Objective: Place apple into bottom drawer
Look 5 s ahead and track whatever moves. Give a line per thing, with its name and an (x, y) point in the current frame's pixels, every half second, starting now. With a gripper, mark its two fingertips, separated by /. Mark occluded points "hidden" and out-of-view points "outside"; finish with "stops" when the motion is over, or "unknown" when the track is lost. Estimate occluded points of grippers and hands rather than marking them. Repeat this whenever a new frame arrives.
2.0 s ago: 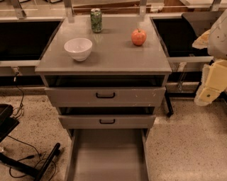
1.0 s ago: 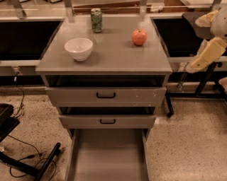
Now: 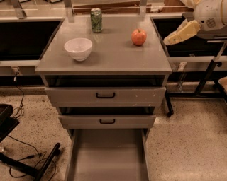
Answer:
red apple: (139, 37) (139, 37) (139, 37) (139, 37) (139, 37) (139, 37) (138, 37) (138, 36) (138, 35) (158, 33) (177, 30)
robot gripper: (165, 42)/(179, 0) (158, 39)/(176, 5) (149, 37)/(171, 10) (138, 37)/(161, 15) (131, 39)/(152, 21) (128, 40)/(146, 25) (129, 38)/(136, 31) (129, 37)/(136, 30) (130, 36)/(137, 29) (147, 36)/(156, 26) (165, 35)/(175, 22)

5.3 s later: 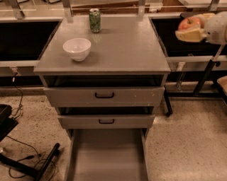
red apple: (190, 29) (197, 63) (198, 89) (197, 104) (191, 107) (181, 122) (172, 132) (167, 133) (155, 138) (141, 144) (135, 147)
robot gripper: (177, 34)/(187, 20) (184, 67)/(194, 55) (186, 92)/(195, 81) (185, 105)/(195, 96) (180, 109)/(190, 100) (172, 125)/(180, 115) (164, 135)/(171, 126) (159, 136)/(166, 127) (148, 141)/(154, 131) (134, 147)/(139, 138) (128, 151)/(134, 140)

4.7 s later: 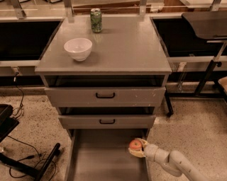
red apple: (136, 146) (133, 147) (125, 147) (115, 149) (106, 151) (104, 152) stops
robot gripper: (129, 150)/(134, 140) (126, 151)/(131, 140) (118, 151)/(124, 140) (110, 154)/(115, 142) (101, 156)/(105, 144) (99, 157)/(103, 145) (99, 157)/(103, 145) (99, 159)/(104, 144) (99, 164)/(108, 140) (99, 165)/(108, 140) (105, 167)/(113, 140)

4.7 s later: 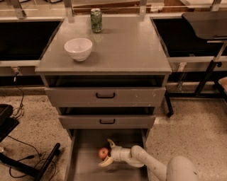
robot gripper: (100, 165)/(108, 140) (108, 168)/(115, 140) (118, 174)/(122, 143) (125, 180)/(127, 145) (126, 180)/(127, 146) (126, 180)/(127, 148) (127, 180)/(126, 150) (120, 180)/(120, 153) (115, 180)/(117, 157) (121, 180)/(124, 165) (126, 180)/(130, 173)

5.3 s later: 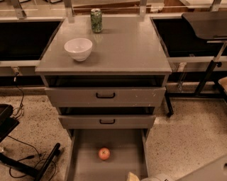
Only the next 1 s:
robot gripper: (126, 180)/(130, 173) (144, 180)/(149, 173) (174, 180)/(181, 175)

